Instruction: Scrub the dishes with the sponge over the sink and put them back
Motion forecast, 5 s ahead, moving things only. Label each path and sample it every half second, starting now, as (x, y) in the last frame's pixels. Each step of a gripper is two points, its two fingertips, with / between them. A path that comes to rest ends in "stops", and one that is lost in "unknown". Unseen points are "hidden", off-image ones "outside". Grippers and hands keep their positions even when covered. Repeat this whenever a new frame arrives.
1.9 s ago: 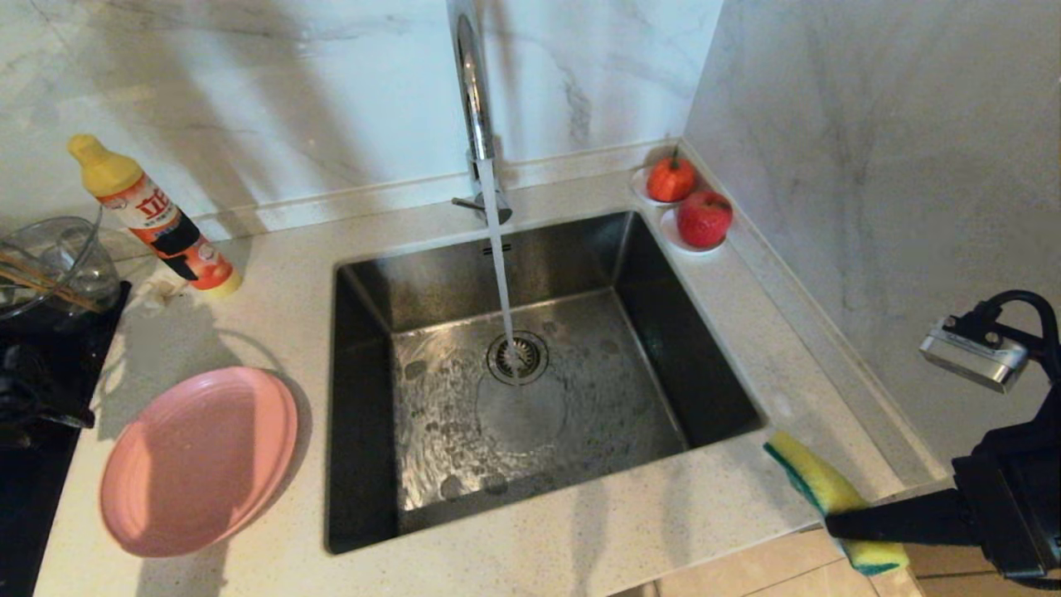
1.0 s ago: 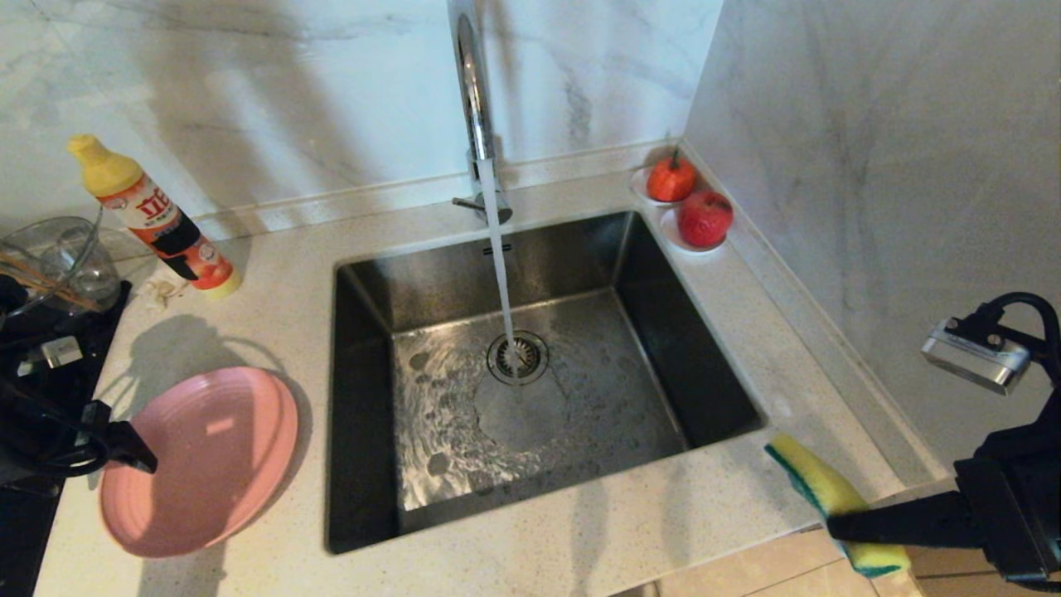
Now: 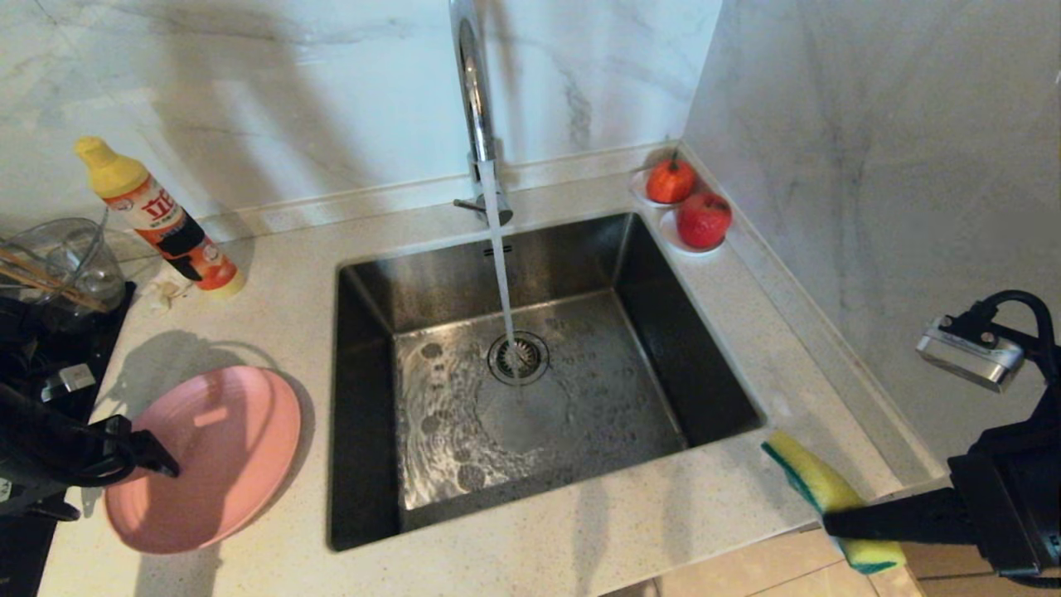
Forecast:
pink plate: (202, 459) (204, 458) (209, 438) (214, 418) (219, 396) (217, 371) (216, 386) (217, 400) (219, 410) stops
robot's left gripper: (66, 512)/(179, 470) (70, 512)/(181, 469) (99, 499)/(159, 473) (130, 476)/(147, 467) (136, 438)/(142, 434) (119, 396)/(120, 395) (112, 419)/(113, 418) (118, 436)/(119, 435) (119, 461)/(143, 444) (109, 472)/(172, 420) (112, 472)/(179, 405)

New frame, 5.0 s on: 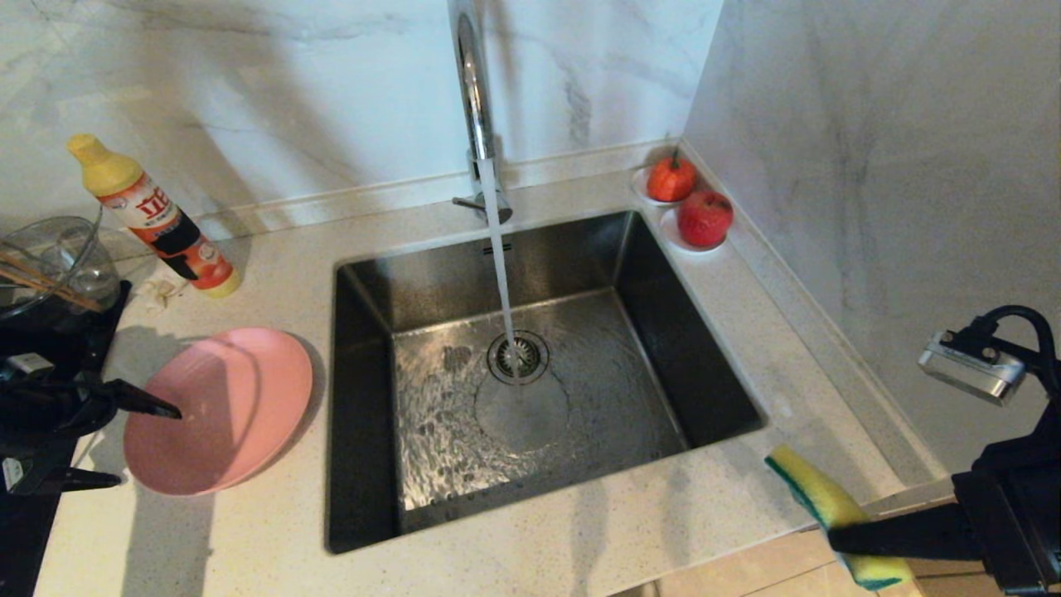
pink plate: (219, 411) (219, 411) (219, 411) (219, 384) (216, 361) (276, 334) (384, 318) (456, 324) (490, 341) (516, 366) (479, 356)
yellow and green sponge: (837, 516) (834, 516) (835, 519) (837, 516) (838, 518) (840, 513) (839, 507) (838, 509) (843, 516) (849, 529) (861, 536)
robot's left gripper: (112, 472)/(179, 405) (124, 471)/(189, 399) (137, 454)/(177, 410) (156, 430)/(157, 429) (145, 414)/(146, 413) (188, 384)/(189, 383) (327, 350)/(328, 349) (399, 354)/(400, 353) (432, 363)/(433, 362) (464, 389)/(465, 389) (430, 376)/(431, 376)
robot's right gripper: (834, 516)/(835, 516) (832, 515)/(833, 515) (832, 518)/(833, 518) (834, 518)/(835, 518) (835, 519)/(836, 519) (837, 514)/(838, 514) (837, 505)/(838, 505) (835, 506)/(836, 506) (838, 514)/(839, 514) (845, 526)/(846, 526) (857, 534)/(858, 534)

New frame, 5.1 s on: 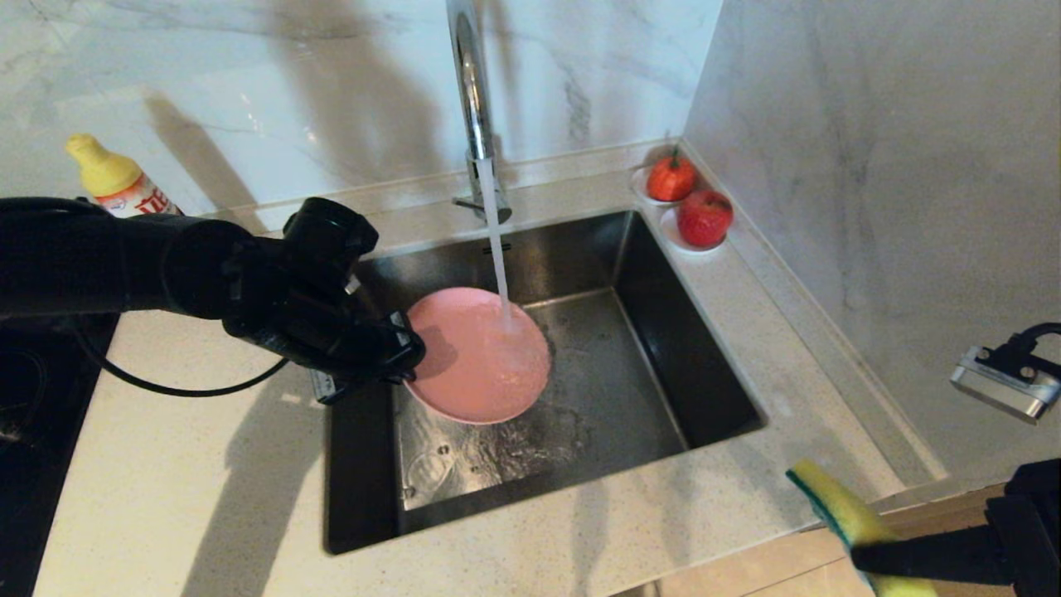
pink plate: (474, 355) (379, 297) (343, 237) (312, 177) (292, 154) (319, 240) (377, 285) (444, 283) (497, 279) (516, 269) (526, 272)
yellow and green sponge: (862, 537) (876, 556) (876, 555) (875, 554) (879, 552) (897, 543) (897, 487) (868, 400) (790, 349) (722, 377) (663, 390)
robot's left gripper: (417, 371)/(418, 370) (310, 311)/(311, 311) (258, 254)/(259, 253) (203, 169)/(205, 168) (192, 180)/(193, 180) (211, 284)/(213, 284) (255, 299)/(257, 299) (337, 281)/(338, 281) (389, 282)/(391, 283) (409, 274)/(410, 275) (418, 259)/(419, 260)
robot's right gripper: (859, 534)/(860, 534) (882, 556)/(883, 556) (889, 559)/(889, 559) (882, 554)/(883, 554) (884, 553)/(885, 553) (935, 570)/(935, 569) (941, 506)/(941, 506) (888, 399)/(889, 398) (805, 348)/(807, 348) (735, 388)/(737, 387) (611, 398)/(614, 397)

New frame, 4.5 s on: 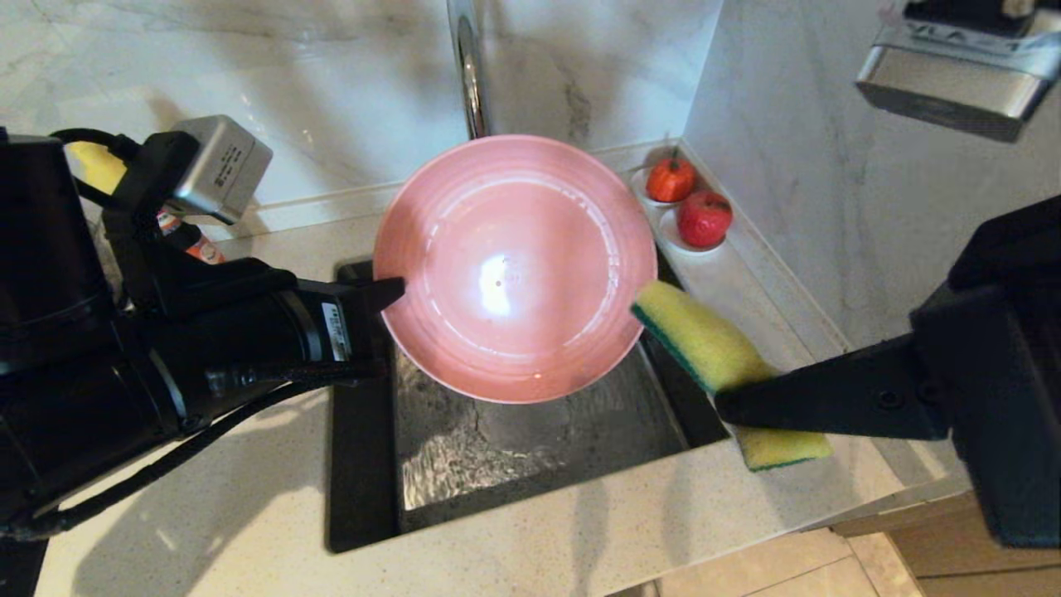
pink plate: (516, 269) (525, 272) (534, 275) (543, 282) (553, 279) (558, 254) (555, 245) (555, 249) (554, 252) (558, 292) (565, 356)
yellow and green sponge: (726, 376) (666, 390) (607, 403) (574, 396) (576, 383) (557, 408) (552, 405) (561, 376) (570, 348) (584, 327) (601, 311)
robot's left gripper: (409, 275)/(410, 275) (416, 258)/(418, 258) (434, 267)/(435, 267) (442, 296)/(443, 296) (450, 290)/(452, 291) (465, 265)/(466, 266) (443, 254)/(444, 254) (439, 272)/(441, 272) (448, 307)/(449, 308) (453, 314)/(455, 314) (467, 333)/(468, 333)
robot's right gripper: (739, 383)/(741, 381) (621, 394)/(623, 393) (542, 430)/(545, 429) (551, 405)/(553, 404) (558, 381)/(561, 381) (527, 428)/(530, 427) (535, 409)/(538, 409) (535, 363)/(538, 363) (559, 327)/(561, 327) (584, 280)/(587, 280) (602, 267)/(605, 267)

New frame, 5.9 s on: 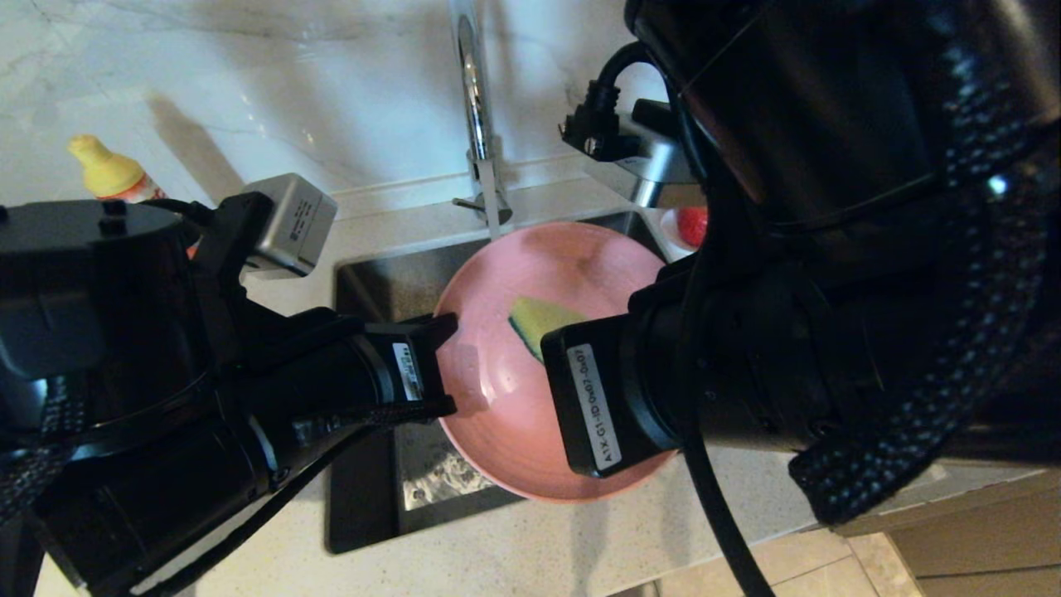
pink plate: (567, 360) (566, 353) (551, 354) (567, 347) (568, 347) (567, 346) (555, 347) (550, 362) stops
yellow and green sponge: (569, 358) (558, 386) (567, 355) (566, 370) (543, 405) (540, 435) (545, 451) (532, 445) (536, 420) (547, 399) (556, 386)
robot's left gripper: (462, 313)/(464, 313) (460, 305)/(461, 305) (446, 310)/(447, 310) (460, 302)/(462, 302) (458, 298)/(460, 298) (460, 300)/(461, 300) (440, 299)/(442, 300) (444, 314)/(446, 315) stops
robot's right gripper: (563, 361)/(566, 361) (538, 394)/(541, 393) (552, 361)/(554, 361) (555, 382)/(558, 381) (535, 410)/(538, 410) (530, 467)/(533, 466) (533, 465)/(536, 465) (519, 455)/(522, 455) (528, 418)/(531, 419) (554, 377)/(556, 377) (555, 378)/(557, 377)

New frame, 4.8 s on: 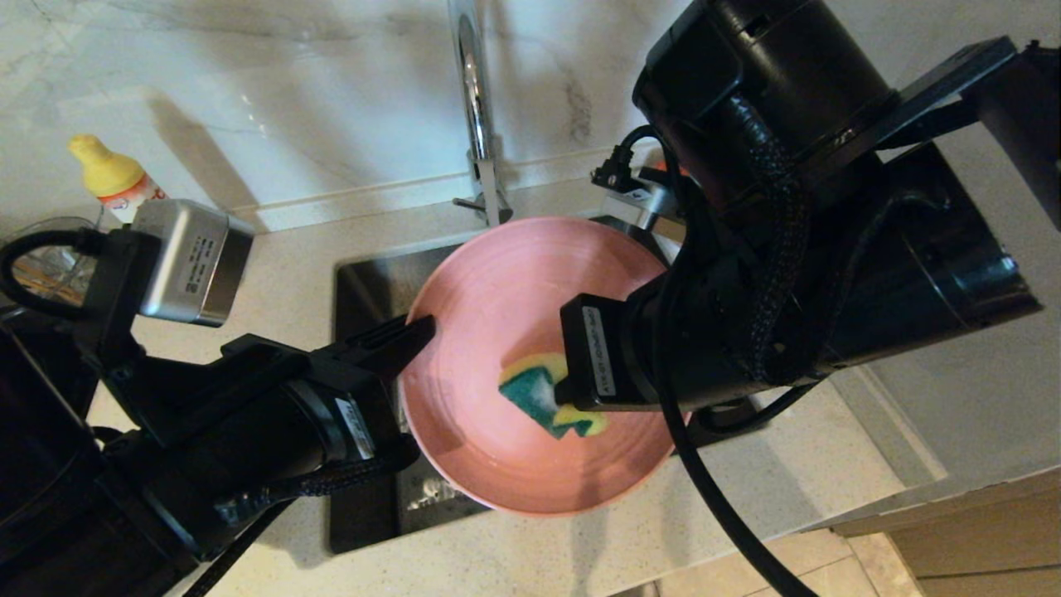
pink plate: (545, 365) (553, 361) (563, 358) (568, 355) (563, 333) (554, 332) (547, 338) (556, 355) (554, 341) (551, 318) (547, 310)
yellow and green sponge: (552, 395) (563, 374) (574, 349) (557, 331) (542, 378) (569, 343) (597, 298) (570, 301) (529, 368) (549, 367) (602, 337)
robot's left gripper: (439, 315)/(441, 316) (442, 304)/(444, 304) (452, 311)/(454, 312) (457, 308)/(458, 309) (457, 286)/(458, 286) (439, 262)/(441, 263) (438, 295)/(440, 295) (448, 311)/(450, 311) (449, 293)/(450, 293) (446, 269)/(447, 269) (439, 270)/(440, 270)
robot's right gripper: (555, 377)/(557, 377) (563, 368)/(565, 368) (579, 326)/(582, 326) (557, 307)/(559, 306) (535, 358)/(538, 357) (576, 344)/(578, 343) (606, 272)/(608, 272) (581, 269)/(583, 269) (519, 339)/(521, 338) (548, 344)/(551, 344) (609, 311)/(612, 310)

